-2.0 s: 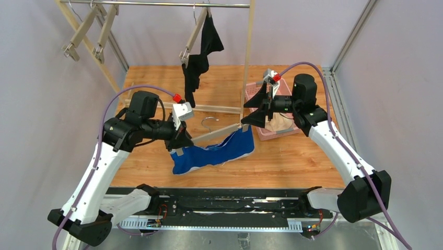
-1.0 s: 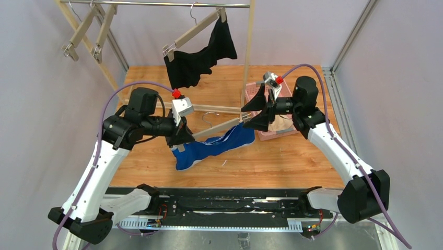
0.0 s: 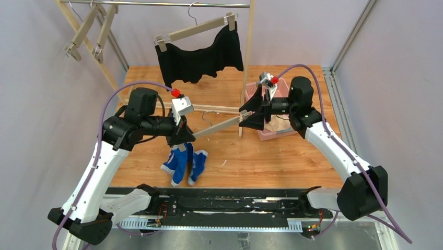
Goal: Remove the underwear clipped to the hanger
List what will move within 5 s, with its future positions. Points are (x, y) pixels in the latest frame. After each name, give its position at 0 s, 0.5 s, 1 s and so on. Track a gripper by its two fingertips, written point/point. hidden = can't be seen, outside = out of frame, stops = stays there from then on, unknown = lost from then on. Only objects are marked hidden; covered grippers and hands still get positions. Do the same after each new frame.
blue underwear with white trim: (185, 163) (199, 146) (211, 143) (214, 151) (219, 145) (219, 144) (220, 143) (220, 143) (222, 151) stops
wooden clip hanger: (211, 129) (221, 103) (229, 92) (233, 97) (235, 95) stops
robot's left gripper: (196, 138)/(196, 138) (202, 121)/(202, 121) (213, 109)/(213, 110) (217, 115)/(217, 116) (219, 115)/(219, 115) (221, 113)/(221, 113) (213, 108)/(220, 122) (210, 110)/(218, 120) (214, 111)/(219, 123) (216, 107)/(219, 116) (221, 111)/(223, 116)
robot's right gripper: (239, 124)/(239, 111) (244, 117)/(251, 103) (242, 101)/(246, 89) (241, 95)/(243, 82) (238, 91)/(239, 81) (237, 88)/(237, 87) (236, 89)/(236, 88) (239, 91)/(239, 90) stops

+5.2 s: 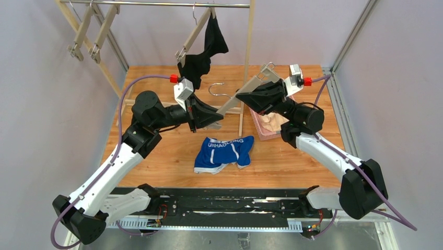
blue underwear with white trim: (223, 153) (223, 153) (223, 153) (223, 153) (221, 156) (224, 151) (242, 138) (270, 117) (279, 102) (269, 100) (270, 112)
wooden clip hanger: (238, 95) (227, 93) (189, 105) (159, 116) (147, 118) (148, 114) (148, 104) (144, 84) (141, 62) (139, 45) (138, 33)
robot's left gripper: (223, 115)/(223, 115) (217, 114)/(217, 114) (174, 126)/(174, 126) (151, 137)/(151, 137) (143, 136)/(144, 136) (142, 130)/(142, 130) (148, 113)/(149, 113) (141, 104)/(141, 104) (139, 69)/(139, 69) (138, 66)/(138, 66) (135, 50)/(136, 50)
robot's right gripper: (237, 93)/(237, 91) (236, 101)/(236, 86) (217, 132)/(224, 118) (219, 170)/(224, 154) (220, 165)/(224, 155) (225, 152)/(226, 151) (258, 124)/(259, 123) (280, 108)/(281, 108) (304, 82)/(305, 82) (282, 86)/(283, 86) (276, 101)/(276, 101)

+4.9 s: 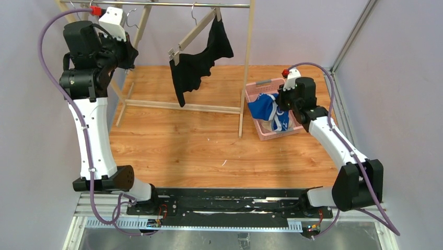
wooden clip hanger: (138, 33) (136, 29) (136, 26) (136, 24) (137, 25) (135, 28) stops
robot's left gripper: (136, 51)/(137, 51) (135, 45)/(136, 45) (136, 41)/(137, 41) (136, 39)/(137, 39) (136, 38)/(139, 38) (118, 35)/(136, 35) (110, 43)/(133, 43) (125, 43)/(148, 48) (154, 48)/(174, 55) (171, 53)/(191, 62) (168, 53)/(188, 62)
robot's right gripper: (277, 99)/(277, 99) (272, 114)/(273, 114) (272, 118)/(273, 118) (272, 119)/(273, 119) (272, 120)/(273, 120) (270, 114)/(275, 113) (278, 106)/(283, 105) (271, 103)/(275, 101) (253, 114)/(254, 113) (258, 116)/(258, 116) (269, 109)/(270, 109)

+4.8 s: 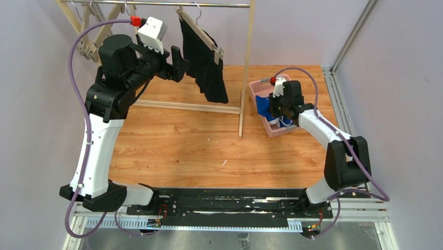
black underwear: (205, 62) (205, 62) (204, 63) (204, 63) (204, 62) (204, 60) (202, 57) (199, 56) stops
wooden clip hanger: (199, 32) (200, 33) (200, 33) (200, 33) (200, 34) (200, 33) (198, 33) (195, 32) (191, 31) (190, 29) (187, 30)
robot's left gripper: (169, 53)/(189, 62) (165, 55)/(186, 63) (164, 57)/(184, 65) (169, 35)/(192, 42) (176, 33)/(199, 39) (186, 34)/(208, 39) (184, 34)/(203, 38) (181, 35)/(194, 37) (188, 36)/(188, 36) (188, 34)/(189, 34) (185, 34)/(185, 34)
robot's right gripper: (268, 110)/(269, 110) (270, 115)/(270, 115) (267, 118)/(268, 118) (260, 117)/(262, 116) (268, 101)/(271, 99) (263, 98)/(266, 97) (261, 102)/(263, 100) (260, 103)/(263, 101) (262, 105)/(265, 103) (263, 108)/(266, 106) (262, 110)/(265, 109)

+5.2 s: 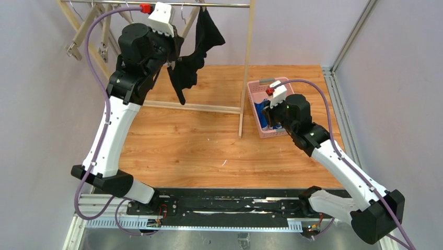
black underwear: (194, 57) (186, 78) (191, 144) (198, 153) (201, 154) (203, 154) (203, 154) (181, 166) (194, 159) (203, 152) (206, 152)
wooden clip hanger: (186, 31) (180, 57) (189, 121) (197, 134) (200, 136) (202, 135) (203, 133) (206, 123) (212, 106) (218, 98) (218, 95)
robot's left gripper: (182, 37)/(182, 38) (176, 63)/(177, 63) (183, 127)/(183, 127) (189, 138)/(189, 138) (191, 140)/(191, 141) (192, 139)/(193, 139) (193, 137)/(193, 137) (195, 130)/(195, 130) (201, 111)/(201, 111) (207, 107)/(207, 107) (207, 106)/(208, 106)
robot's right gripper: (262, 111)/(265, 109) (261, 113)/(264, 111) (254, 115)/(259, 112) (234, 122)/(240, 107) (236, 123)/(235, 105) (234, 123)/(232, 110) (232, 118)/(232, 116) (234, 122)/(234, 108) (242, 110)/(248, 100) (227, 98)/(227, 89) (226, 97)/(225, 86)

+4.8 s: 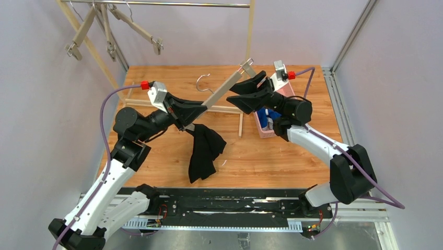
black underwear: (205, 151) (207, 153) (207, 152) (208, 151) (209, 149) (212, 147) (213, 146) (213, 146) (215, 149) (219, 156) (224, 162)
wooden clip hanger: (217, 95) (218, 95) (219, 94) (220, 92) (221, 90) (221, 89) (223, 90) (225, 91) stops
robot's left gripper: (206, 105)/(206, 106) (206, 108)/(206, 108) (207, 107)/(207, 107) (208, 106)/(208, 106) (208, 103)/(209, 103) (210, 102)/(210, 102) (206, 99)/(211, 105) (198, 104)/(206, 115) (206, 118)/(206, 119) (204, 104)/(209, 115) (212, 104)/(214, 109)
robot's right gripper: (227, 97)/(226, 87) (225, 96)/(224, 85) (222, 97)/(220, 86) (221, 97)/(220, 88) (219, 90)/(219, 86) (215, 90)/(215, 86) (216, 91)/(216, 89) (219, 92)/(219, 90) stops

